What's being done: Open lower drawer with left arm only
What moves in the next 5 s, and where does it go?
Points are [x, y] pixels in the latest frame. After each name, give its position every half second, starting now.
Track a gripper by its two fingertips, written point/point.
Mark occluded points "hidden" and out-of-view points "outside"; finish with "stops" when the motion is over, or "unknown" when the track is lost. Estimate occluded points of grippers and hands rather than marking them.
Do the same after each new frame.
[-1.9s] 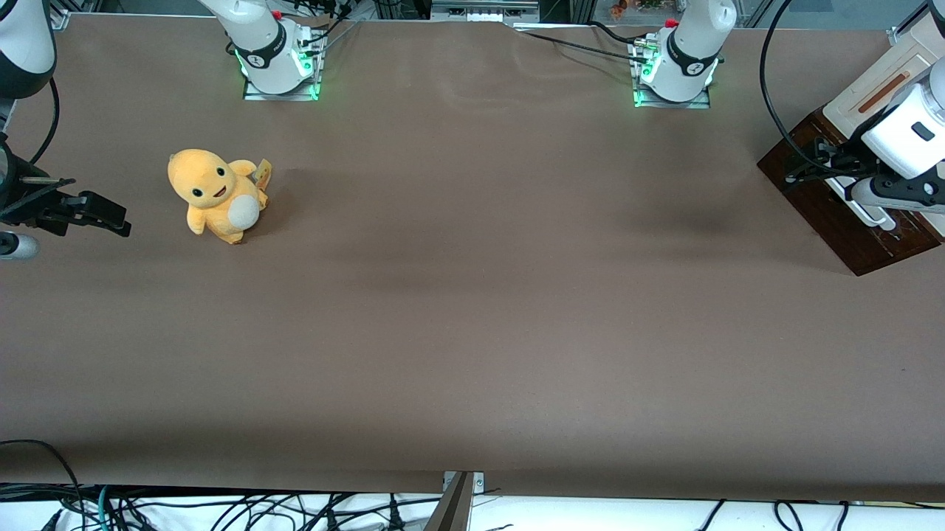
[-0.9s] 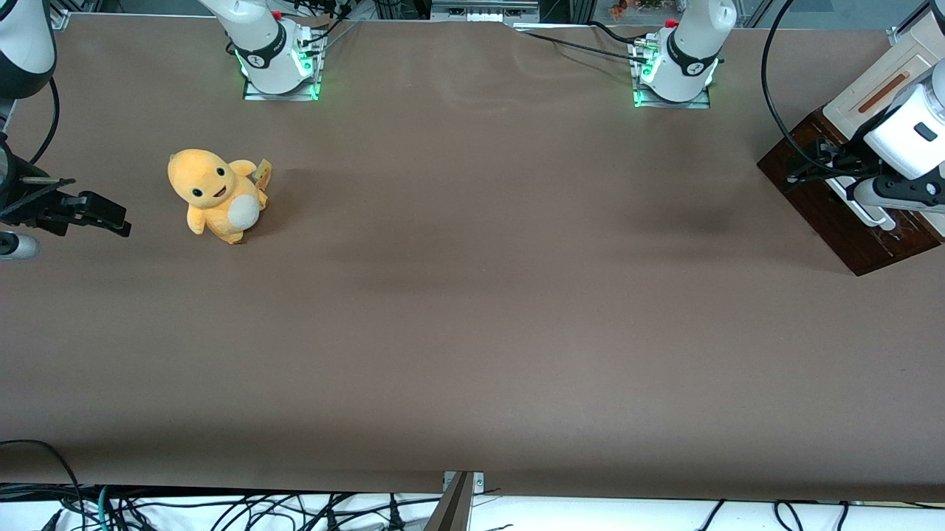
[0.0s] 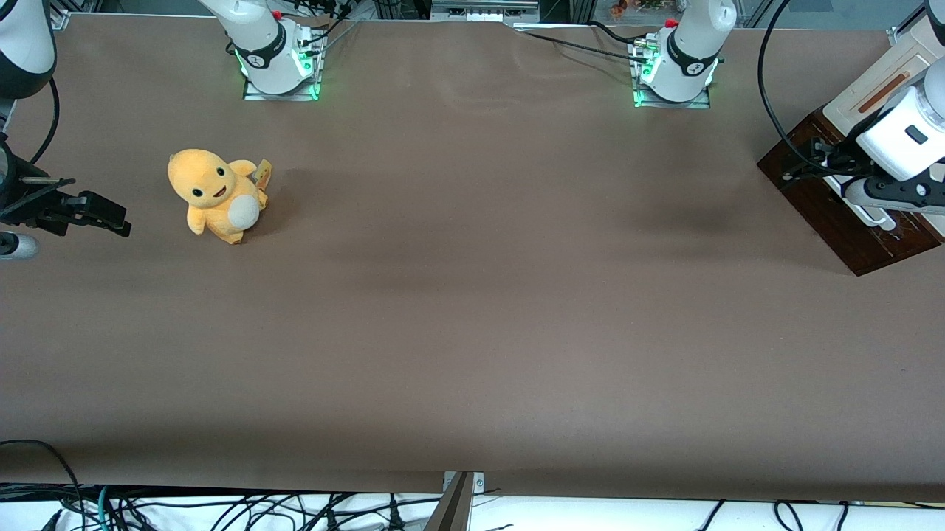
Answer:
gripper: [781, 184]/[839, 191] [776, 184]/[834, 187] [786, 192]/[853, 189] [795, 190]/[859, 182] [790, 203]/[844, 186] [796, 197]/[838, 180] [808, 196]/[843, 180] [826, 195]/[857, 178] [835, 191]/[853, 180] [840, 189]/[852, 182] [845, 189]/[851, 186]

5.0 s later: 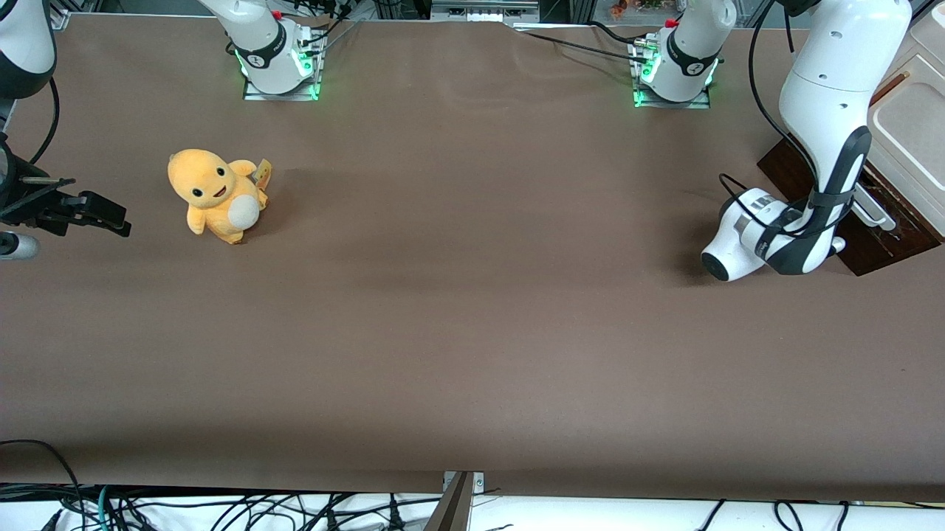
dark wooden lower drawer with white handle: [884, 177] [884, 177] [882, 179] [879, 181] [875, 182] [873, 184] [867, 186] [865, 188] [864, 189] [858, 191] [856, 192]
gripper: [845, 189]/[851, 186] [845, 190]/[851, 186] [843, 191]/[850, 187] [837, 195]/[844, 191] [832, 199]/[839, 195] [831, 201]/[837, 197] [824, 204]/[830, 200] [822, 205]/[828, 201] [821, 206]/[827, 202] [811, 209]/[817, 205] [811, 209]/[817, 205]

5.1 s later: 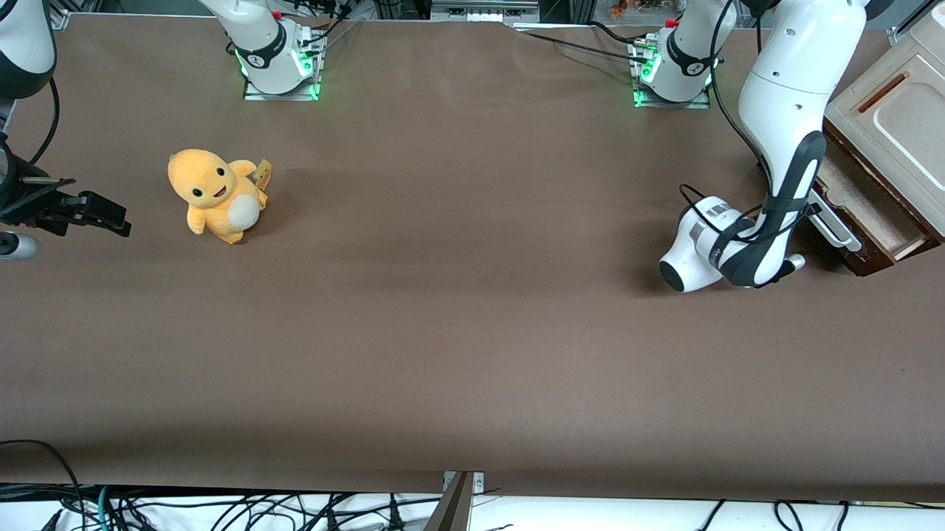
gripper: [812, 209]/[818, 206] [812, 211]/[817, 207] [805, 212]/[811, 208] [804, 212]/[811, 208] [790, 219]/[817, 202] [779, 234]/[814, 218] [710, 254]/[755, 239] [660, 254]/[712, 248] [713, 270]/[769, 272] [749, 238]/[809, 245] [747, 228]/[805, 230]

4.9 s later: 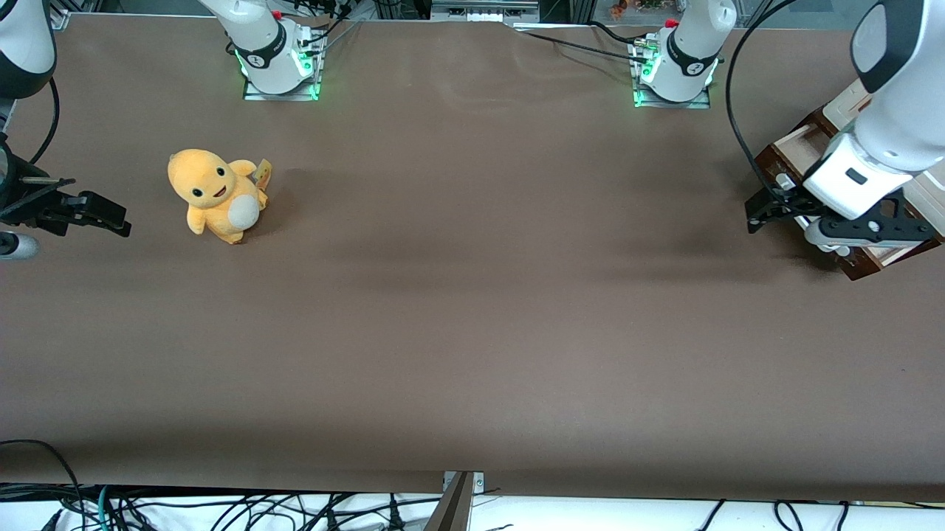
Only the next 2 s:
gripper: [752, 229]/[809, 231] [751, 227]/[808, 226] [739, 211]/[792, 212] [758, 190]/[813, 197] [775, 191]/[831, 197]

